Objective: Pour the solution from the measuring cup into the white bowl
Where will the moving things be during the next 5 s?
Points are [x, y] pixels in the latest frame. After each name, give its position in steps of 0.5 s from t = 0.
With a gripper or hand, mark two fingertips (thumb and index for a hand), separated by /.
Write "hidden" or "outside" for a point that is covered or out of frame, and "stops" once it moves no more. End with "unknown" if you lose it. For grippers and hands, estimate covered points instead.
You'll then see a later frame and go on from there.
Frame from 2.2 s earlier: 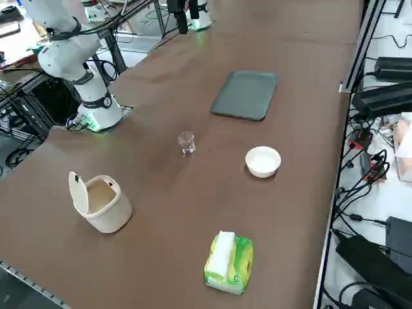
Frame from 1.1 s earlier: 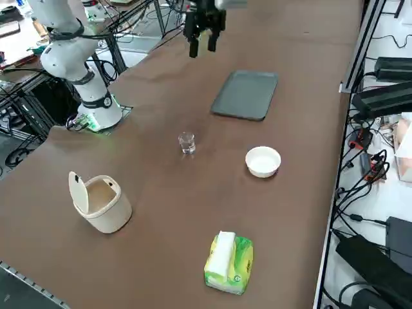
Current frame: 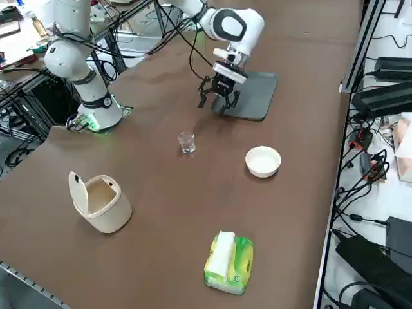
clear measuring cup: [187, 143] [187, 143] [186, 143] [186, 143] [185, 144] [185, 144] [185, 144] [186, 143] [187, 142] [197, 136] [214, 128]
human hand: outside [26, 303]/[20, 285] [32, 301]/[25, 285] [40, 299]/[32, 285] [46, 298]/[37, 285] outside outside outside outside outside outside
gripper: [200, 107]/[220, 117] [193, 123]/[210, 134] [186, 129]/[201, 141] [182, 132]/[195, 144] [179, 137]/[192, 149] [178, 139]/[191, 151] [177, 141]/[189, 152] [176, 143]/[186, 153] [177, 143]/[187, 152] [186, 136]/[199, 144] [204, 129]/[219, 135]

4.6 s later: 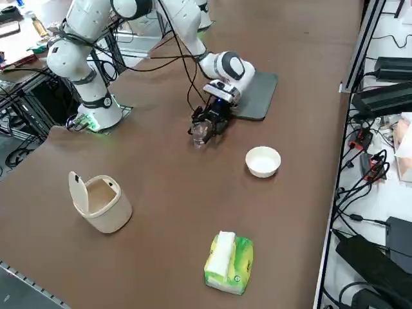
clear measuring cup: [200, 134] [219, 126] [237, 120] [254, 119] [262, 123] [264, 128] [266, 134] stops
gripper: [190, 134]/[203, 142] [209, 127]/[225, 133] [225, 124]/[243, 128] [243, 125]/[263, 127] [253, 130]/[272, 131] [256, 138]/[276, 138] [255, 142]/[275, 143] [254, 142]/[273, 143] [253, 140]/[272, 142] [252, 139]/[271, 140] [253, 136]/[272, 137]

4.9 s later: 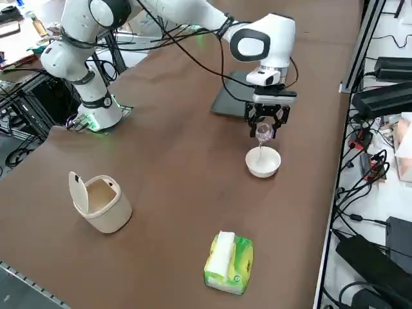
clear measuring cup: [264, 133] [265, 134] [264, 135] [264, 136] [263, 136] [262, 136] [261, 137] [260, 138] [259, 139] [258, 140] [257, 142]
gripper: [253, 137]/[272, 138] [253, 137]/[272, 138] [253, 137]/[272, 137] [253, 139]/[272, 138] [253, 140]/[272, 137] [250, 142]/[268, 138] [249, 143]/[267, 138] [248, 144]/[266, 138] [247, 144]/[265, 138] [247, 143]/[265, 137] [244, 147]/[262, 141]

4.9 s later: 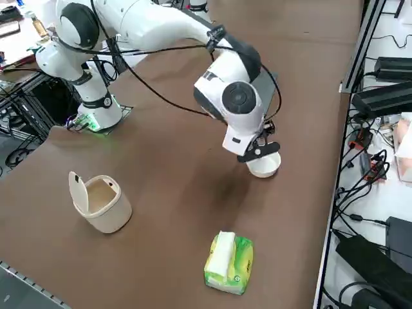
clear measuring cup: [257, 141] [257, 145] [247, 143] [228, 136] [209, 129] [204, 135] [198, 140] [192, 146] stops
gripper: [244, 145]/[263, 138] [242, 153]/[261, 150] [244, 148]/[263, 149] [223, 137]/[241, 145] [198, 128]/[212, 139] [181, 134]/[193, 144] [182, 139]/[194, 148] [183, 146]/[195, 155] [183, 146]/[199, 158] [185, 146]/[202, 157] [188, 140]/[205, 151]

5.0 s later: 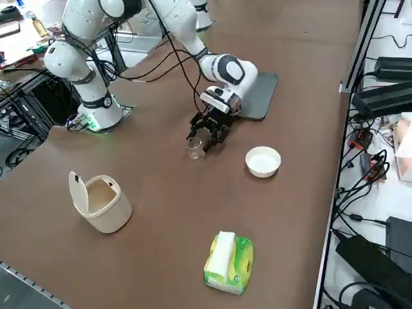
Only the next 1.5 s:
gripper: [188, 140]/[205, 151] [198, 118]/[217, 129] [204, 88]/[228, 97] [198, 78]/[223, 80]

